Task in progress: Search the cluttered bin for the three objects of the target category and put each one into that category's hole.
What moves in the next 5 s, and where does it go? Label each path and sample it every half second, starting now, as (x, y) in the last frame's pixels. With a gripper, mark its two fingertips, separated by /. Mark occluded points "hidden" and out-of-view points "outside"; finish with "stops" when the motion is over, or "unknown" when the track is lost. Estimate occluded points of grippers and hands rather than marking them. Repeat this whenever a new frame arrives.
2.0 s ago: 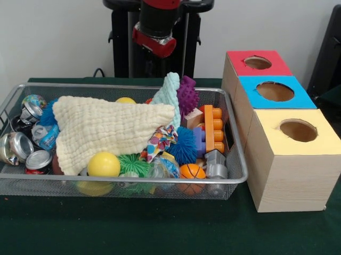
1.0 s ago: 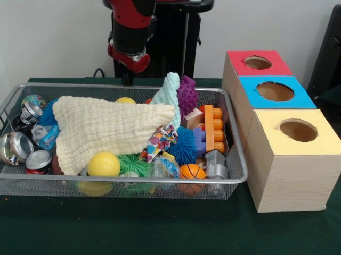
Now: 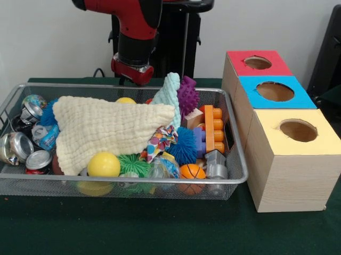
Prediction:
light blue cloth: (166, 101) (166, 101) (166, 101) (166, 101) (166, 101) (166, 101) (166, 101) (167, 102) (168, 106) (165, 113) (164, 114)
gripper: (133, 104)/(121, 98) (125, 105)/(112, 100) (123, 87)/(111, 79) (126, 55)/(115, 46) (126, 69)/(113, 62) (134, 74)/(120, 69) (142, 94)/(128, 88) (148, 123)/(132, 119) (142, 140)/(126, 136) (137, 156)/(121, 152) (131, 154)/(129, 154)

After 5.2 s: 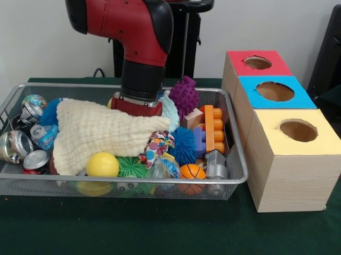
cream cloth: (101, 136) (93, 132) (62, 130) (47, 133) (62, 126) (84, 113) (98, 111) (108, 108) (112, 111) (103, 116) (90, 121)
light blue cloth: (165, 114) (159, 115) (125, 108) (110, 105) (123, 101) (145, 92) (162, 87) (171, 86) (173, 89) (160, 95) (143, 102)
multicolored dotted cloth: (156, 147) (145, 147) (129, 160) (115, 212) (107, 240) stops
purple spiky toy: (184, 97) (183, 98) (181, 99) (181, 99) (182, 99) (184, 99) (188, 100) (190, 100) (192, 100) (189, 99) (188, 99)
gripper: (130, 152)/(128, 151) (116, 136)/(114, 136) (86, 107)/(84, 106) (68, 101)/(66, 100) (85, 110)/(84, 109) (121, 100)/(120, 99) (140, 86)/(139, 85) (151, 85)/(150, 84) (153, 90)/(151, 89) (130, 96)/(128, 96) (110, 99)/(108, 99)

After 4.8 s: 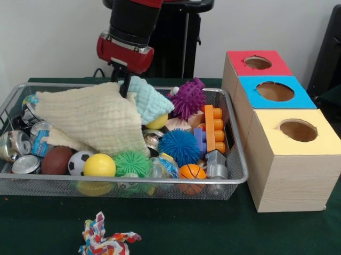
cream cloth: (95, 119) (79, 125) (76, 134) (85, 131) (92, 132) (100, 131) (117, 124) (135, 121) (141, 120) (126, 120) (106, 120)
light blue cloth: (148, 100) (133, 109) (135, 130) (153, 138) (160, 140) (169, 140) (186, 139) (202, 133) (202, 125) (187, 116) (169, 110)
yellow ball: (100, 168) (100, 168) (100, 169) (104, 169) (106, 169) (108, 167) (114, 164) (122, 162) (102, 169) stops
gripper: (112, 99)/(110, 98) (93, 109)/(91, 108) (101, 137)/(99, 136) (124, 150)/(122, 150) (128, 151)/(127, 150) (141, 145)/(139, 144) (163, 136)/(161, 135) (185, 122)/(183, 122) (181, 113)/(179, 112) (155, 107)/(153, 106) (129, 105)/(127, 104)

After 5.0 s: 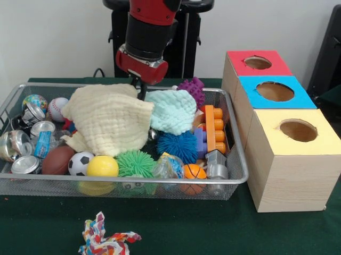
cream cloth: (108, 120) (94, 120) (79, 120) (63, 114) (56, 115) (57, 119) (58, 120) (58, 122) (59, 122) (65, 124) (66, 123)
light blue cloth: (170, 110) (155, 110) (120, 103) (102, 100) (94, 97) (90, 96) (88, 96) (87, 96) (87, 95) (93, 95) (95, 95)
gripper: (133, 105)/(132, 104) (110, 104)/(109, 103) (87, 101)/(85, 100) (61, 96)/(59, 95) (50, 99)/(48, 98) (52, 113)/(41, 105) (52, 116)/(39, 108) (49, 110)/(36, 101) (47, 98)/(33, 90) (60, 99)/(48, 92) (79, 88)/(66, 81)

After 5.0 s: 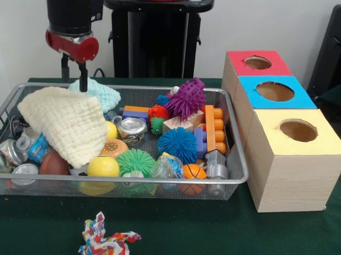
purple spiky toy: (186, 99) (186, 99) (186, 99) (186, 99) (186, 99) (186, 99) (187, 96) (192, 95) (195, 106) (193, 105) (186, 100)
gripper: (79, 88)/(66, 81) (72, 62)/(57, 54) (81, 80)/(67, 73) (126, 100)/(111, 95) (170, 104)/(153, 100) (184, 101)/(168, 96) (188, 90)/(174, 85) (202, 88)/(188, 82) (204, 110)/(188, 105) (187, 109)/(187, 109) (174, 103)/(174, 103)

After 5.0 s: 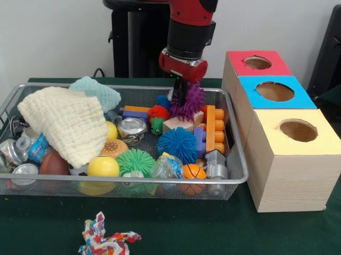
cream cloth: (66, 123) (66, 123) (65, 124) (56, 127) (59, 127) stops
light blue cloth: (95, 95) (95, 95) (90, 94) (88, 94) (87, 94) (91, 97) stops
purple spiky toy: (186, 100) (161, 98) (110, 99) (80, 89) (101, 94) (122, 102) (130, 104) stops
gripper: (174, 103)/(174, 103) (141, 91)/(141, 91) (103, 87)/(103, 87) (57, 88)/(57, 88) (57, 108)/(43, 99) (71, 117)/(57, 109) (77, 96)/(62, 87) (82, 95)/(67, 87) (104, 106)/(88, 99) (137, 109)/(119, 103) (165, 113)/(145, 107)

